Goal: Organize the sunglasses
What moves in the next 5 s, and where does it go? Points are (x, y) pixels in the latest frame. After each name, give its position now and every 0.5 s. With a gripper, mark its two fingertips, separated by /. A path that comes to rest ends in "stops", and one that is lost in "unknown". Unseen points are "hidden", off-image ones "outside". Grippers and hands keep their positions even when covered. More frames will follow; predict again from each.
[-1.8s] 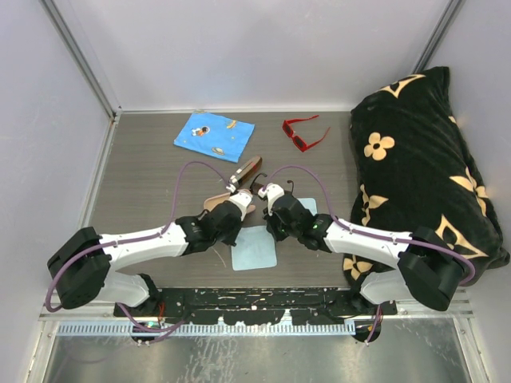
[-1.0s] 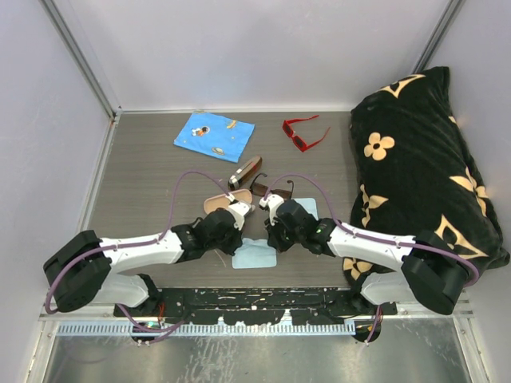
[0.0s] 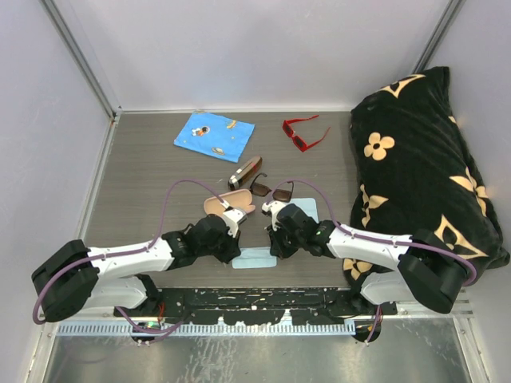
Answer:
robot's left gripper: (239, 251)/(240, 252) (237, 254)/(240, 256) (233, 258)/(237, 260) (221, 247)/(234, 250) (229, 245)/(238, 246) (231, 250)/(239, 251) stops
robot's right gripper: (271, 252)/(272, 252) (269, 257)/(272, 255) (268, 261)/(275, 256) (272, 246)/(284, 241) (271, 243)/(283, 240) (271, 243)/(283, 240) (271, 244)/(284, 241) (275, 237)/(288, 235) (269, 244)/(283, 242) (266, 248)/(276, 245) (269, 247)/(273, 246)

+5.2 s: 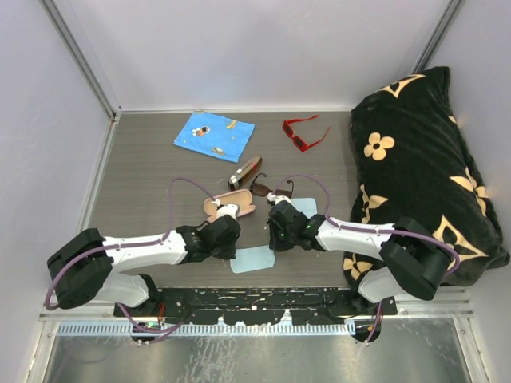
light blue cleaning cloth: (252, 259) (250, 249) (241, 231) (235, 218) (233, 213) (231, 208) (230, 205) stops
robot's left gripper: (233, 250)/(234, 250) (233, 242)/(234, 242) (226, 228)/(227, 228) (214, 210)/(214, 210) (212, 207)/(213, 207) (213, 203)/(213, 203) (211, 201)/(212, 201) (210, 200)/(210, 200) (210, 200)/(210, 200) (208, 200)/(211, 200) (202, 200)/(210, 200)
robot's right gripper: (271, 247)/(272, 246) (265, 236)/(265, 236) (255, 216)/(255, 216) (249, 202)/(249, 202) (244, 194)/(245, 194) (244, 192)/(244, 192) (245, 192)/(245, 192) (247, 193)/(247, 193) (245, 191)/(245, 191) stops

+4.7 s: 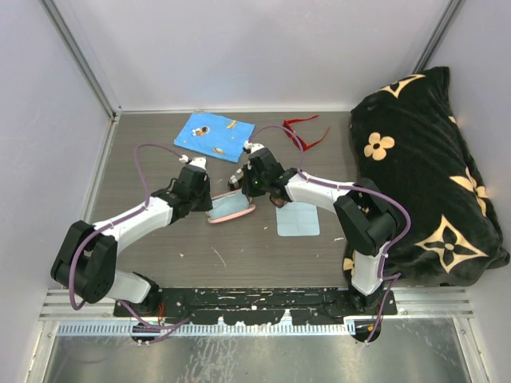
brown sunglasses: (271, 192) (271, 192) (271, 192) (271, 191) (271, 189) (270, 189) (271, 188) (274, 183) (280, 187) (285, 192) (282, 207)
robot's left gripper: (206, 202)/(210, 202) (200, 199)/(209, 198) (195, 196)/(206, 196) (193, 199)/(205, 198) (194, 203)/(206, 202) (193, 204)/(205, 203) (192, 205)/(205, 204) (190, 205)/(203, 205) (184, 207)/(198, 206) (176, 208)/(189, 206) (175, 208)/(189, 206)
robot's right gripper: (244, 191)/(245, 191) (241, 191)/(247, 190) (242, 180)/(252, 177) (270, 175)/(289, 168) (286, 203)/(305, 197) (277, 197)/(292, 191) (281, 193)/(284, 191) (284, 183)/(288, 181) (285, 182)/(289, 180) (287, 198)/(291, 194) (281, 222)/(283, 219)

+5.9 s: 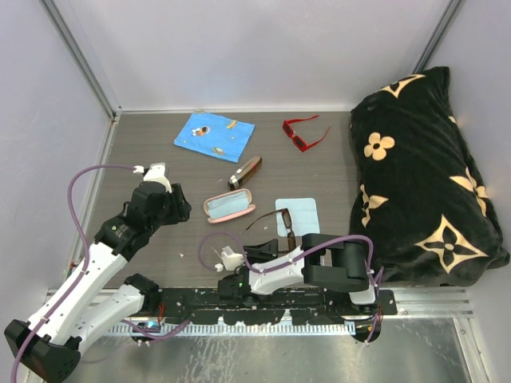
robot's right gripper: (274, 247)/(275, 239) (264, 264)/(270, 244) (249, 246)/(266, 228) (278, 200)/(299, 201) (296, 206)/(317, 211) (297, 210)/(317, 215) (286, 219)/(306, 220) (287, 228)/(297, 228) stops

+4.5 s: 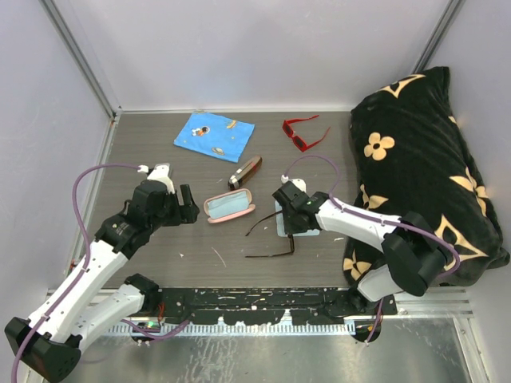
brown sunglasses: (279, 234) (280, 235) (278, 231) (271, 220) (267, 217) (267, 210) (267, 203) (264, 203) (262, 204) (261, 204) (266, 194)
robot's left gripper: (174, 210)/(197, 209) (175, 210)/(198, 209) (174, 211)/(197, 209) (176, 195)/(199, 193) (194, 195)/(218, 194) (204, 186)/(230, 187) (211, 188)/(237, 192) (220, 192)/(246, 198) (228, 193)/(253, 200) stops
robot's right gripper: (289, 230)/(293, 230) (290, 230)/(293, 230) (291, 228)/(292, 228) (279, 214)/(281, 214) (277, 209)/(279, 209) (280, 204)/(281, 204) (277, 198)/(278, 198) (272, 197)/(274, 197) (268, 199)/(269, 199) stops

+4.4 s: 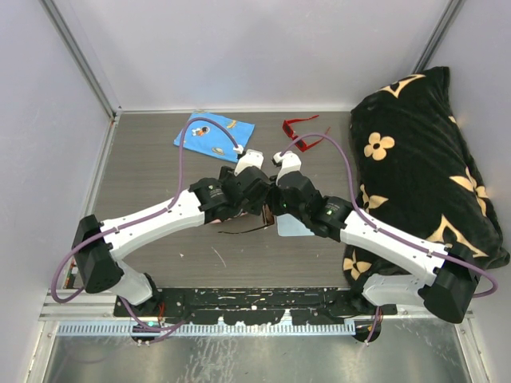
brown sunglasses: (260, 205) (265, 196) (271, 186) (276, 171) (279, 170) (278, 174) (276, 175) (278, 179) (283, 188) (285, 191) (291, 192)
robot's left gripper: (231, 194)/(256, 201) (231, 195)/(256, 202) (214, 180)/(243, 186) (206, 193)/(233, 199) (214, 184)/(241, 188) (229, 170)/(256, 176) (242, 169)/(268, 175) (233, 175)/(259, 180) (201, 199)/(224, 200) (192, 197)/(216, 195) (200, 188)/(222, 189)
robot's right gripper: (266, 198)/(268, 198) (266, 198)/(268, 197) (278, 180)/(280, 180) (284, 160)/(286, 160) (286, 165)/(287, 165) (282, 173)/(284, 173) (277, 175)/(278, 175) (281, 178)/(283, 178) (287, 189)/(288, 189) (288, 191)/(290, 191) (294, 192)/(296, 192)

